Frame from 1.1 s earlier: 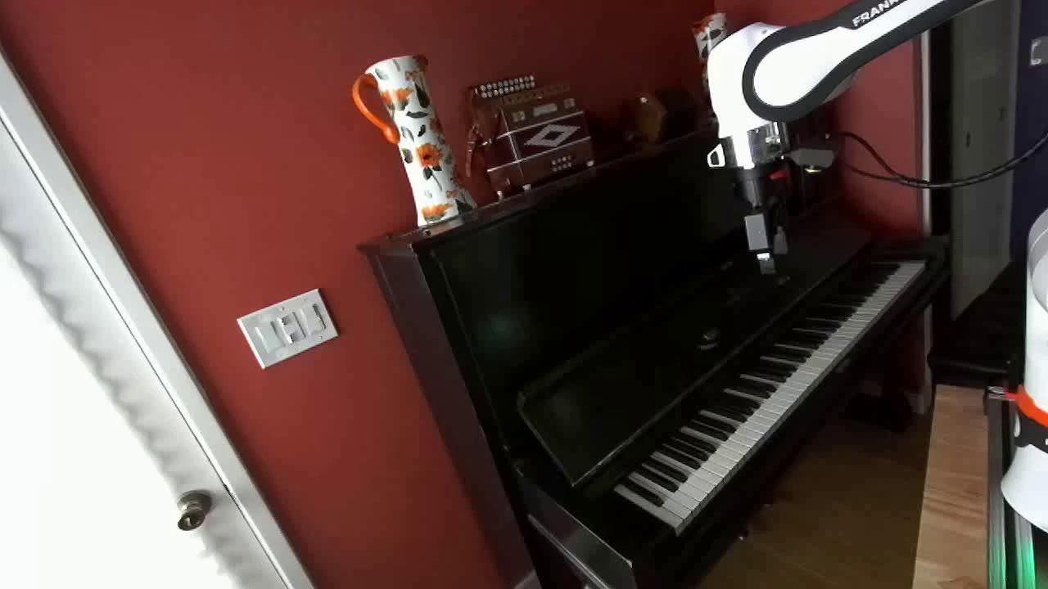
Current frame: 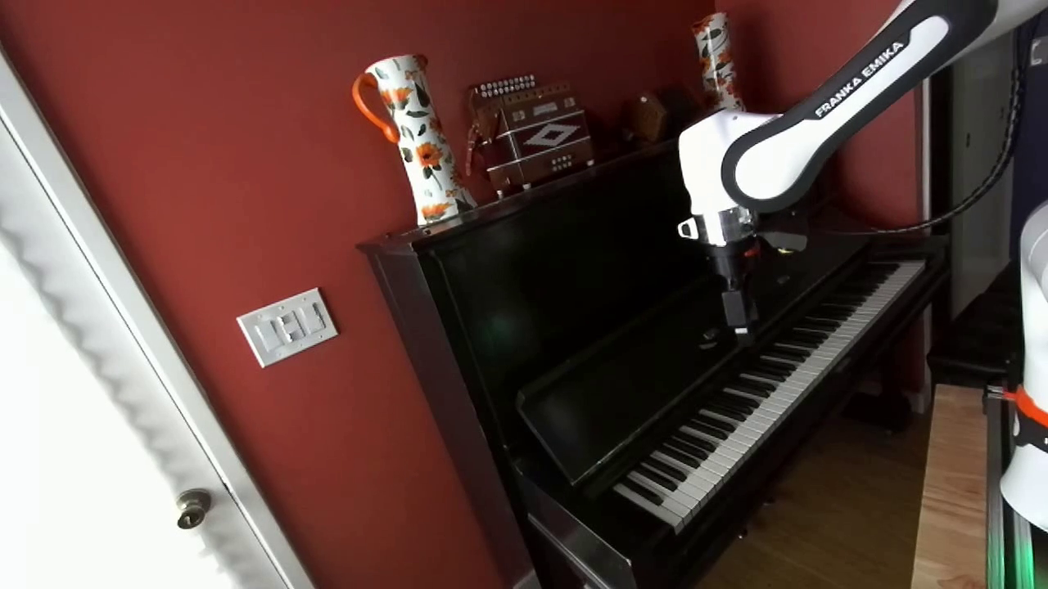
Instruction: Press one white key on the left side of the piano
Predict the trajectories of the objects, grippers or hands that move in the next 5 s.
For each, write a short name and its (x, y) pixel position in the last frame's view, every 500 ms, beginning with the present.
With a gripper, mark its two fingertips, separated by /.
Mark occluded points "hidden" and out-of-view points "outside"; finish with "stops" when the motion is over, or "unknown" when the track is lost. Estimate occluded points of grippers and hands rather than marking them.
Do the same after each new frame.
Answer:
gripper: (754, 319)/(749, 343) (748, 364)/(745, 392) (734, 371)/(726, 397) (729, 406)/(725, 418) (747, 433)/(746, 433) (754, 441)/(754, 442) (749, 442)/(749, 442) (745, 443)/(745, 443) (741, 444)/(741, 445) stops

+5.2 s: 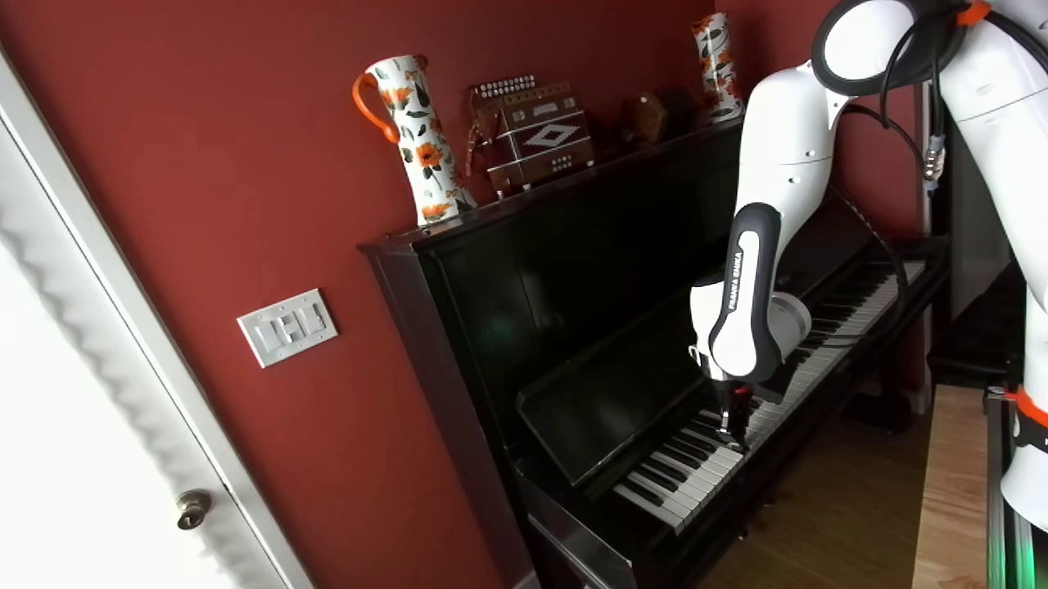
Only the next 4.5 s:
gripper: (741, 452)/(741, 452) (741, 452)/(740, 452) (740, 451)/(740, 451) (734, 444)/(734, 444) (732, 429)/(728, 435) (731, 402)/(721, 423) (738, 378)/(726, 403) (751, 354)/(741, 379) (755, 339)/(744, 363) (755, 336)/(744, 361)

